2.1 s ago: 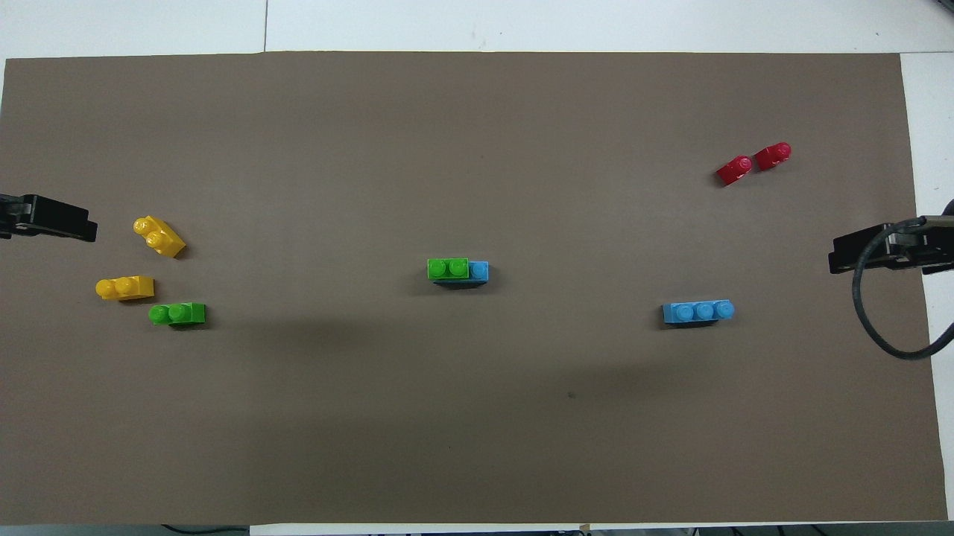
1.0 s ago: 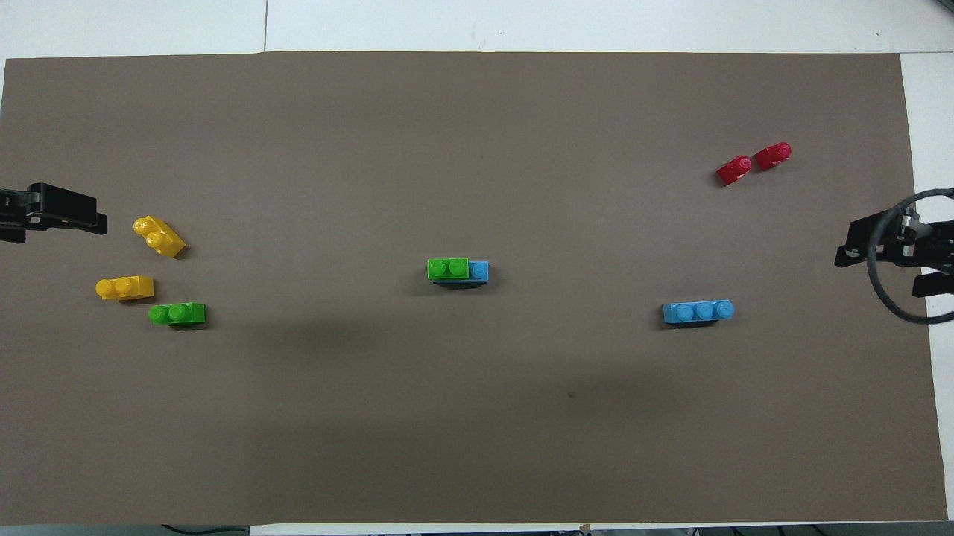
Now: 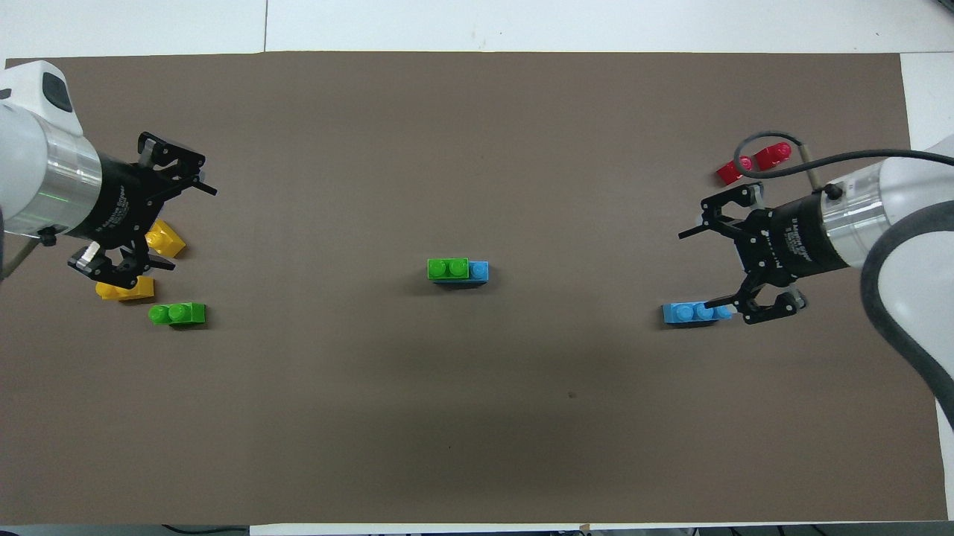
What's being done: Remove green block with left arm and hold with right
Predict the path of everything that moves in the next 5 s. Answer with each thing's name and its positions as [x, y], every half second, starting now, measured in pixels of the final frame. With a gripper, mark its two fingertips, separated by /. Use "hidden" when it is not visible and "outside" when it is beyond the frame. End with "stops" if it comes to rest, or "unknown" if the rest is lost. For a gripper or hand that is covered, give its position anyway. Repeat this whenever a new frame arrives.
robot's left gripper: [206, 190]/[168, 259] [272, 211]/[248, 282] [334, 230]/[322, 301] [394, 233]/[394, 298] [418, 229]/[424, 289] [419, 230]/[426, 287] [425, 233]/[434, 287] [424, 234]/[434, 287] [426, 235]/[436, 288] stops
robot's right gripper: [704, 300]/[681, 238] [624, 293]/[611, 236] [586, 287]/[576, 233] [557, 289]/[549, 237] [538, 291]/[531, 240] [512, 293]/[505, 245] [497, 297]/[491, 249] [489, 296]/[484, 249] [478, 294]/[473, 252] [478, 291]/[474, 255] [475, 280]/[473, 261]

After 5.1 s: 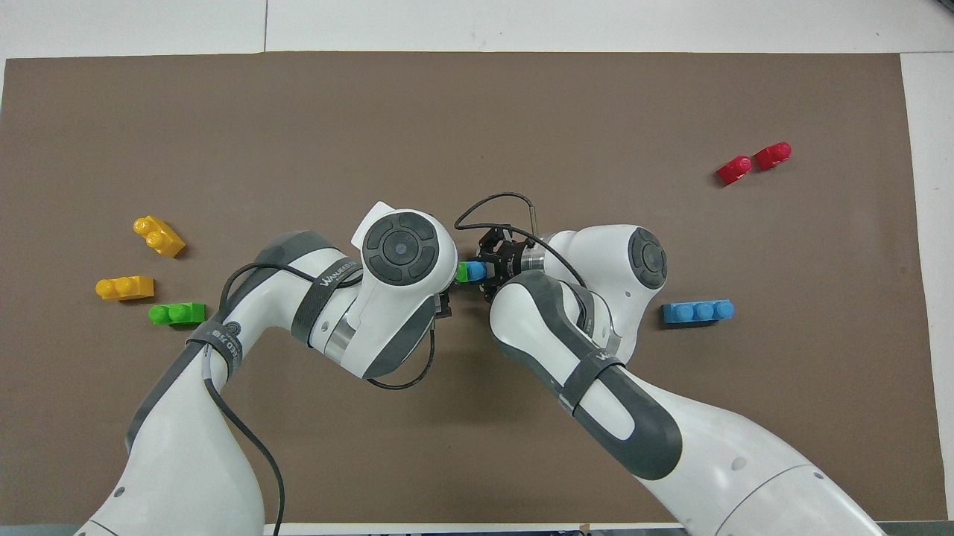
green block: [449, 271] [449, 269] [448, 263] [428, 251] [365, 242] [296, 237] [260, 244] [236, 249] [233, 251] stops
blue block: [459, 272] [457, 271] [456, 266] [454, 264] [491, 244] [606, 204] [653, 221] [686, 234] stops
robot's left gripper: [430, 239]/[440, 292] [432, 246]/[439, 286] [435, 256]/[438, 275] [418, 246]/[422, 266] [350, 226]/[350, 249] [276, 223]/[272, 244] [228, 230]/[221, 249] [234, 233]/[226, 250] [227, 234]/[218, 251] [225, 233]/[214, 252] [231, 220]/[204, 264]
robot's right gripper: [474, 279]/[472, 260] [474, 278]/[472, 259] [475, 274]/[473, 255] [474, 272]/[472, 253] [483, 252]/[480, 232] [635, 209]/[630, 189] [685, 232]/[680, 214] [697, 242]/[694, 224] [696, 239]/[694, 220] [696, 237]/[694, 219] [697, 243]/[693, 211]

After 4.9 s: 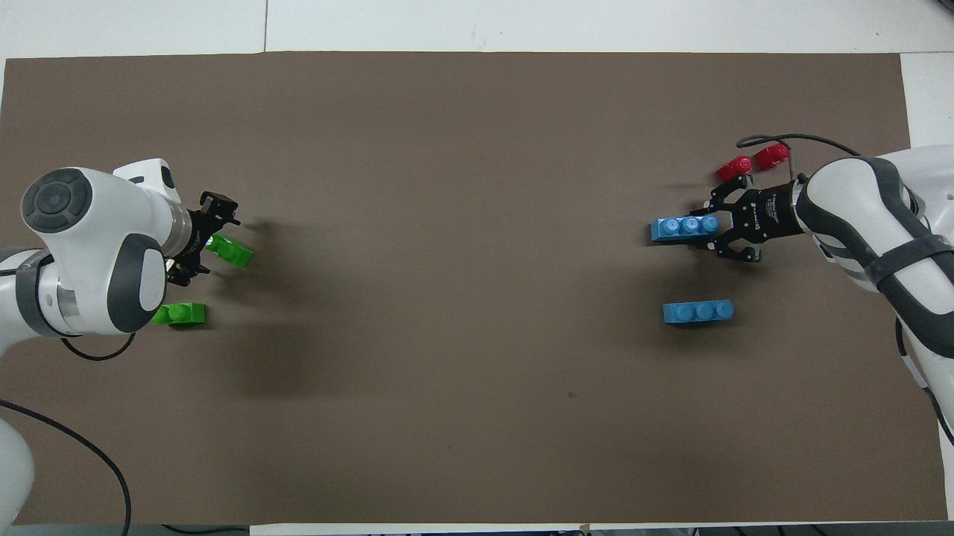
robot's left gripper: [231, 220]/[203, 264] [219, 207]/[189, 253] [175, 179]/[125, 221] [138, 187]/[66, 209] [103, 220]/[19, 230] [103, 229]/[19, 239] [107, 229]/[24, 240] stops
robot's right gripper: [695, 240]/[693, 216] [720, 238]/[713, 188] [776, 231]/[766, 169] [800, 264]/[769, 191] [866, 283]/[799, 230] [930, 263]/[840, 258] [912, 252]/[828, 255] stops

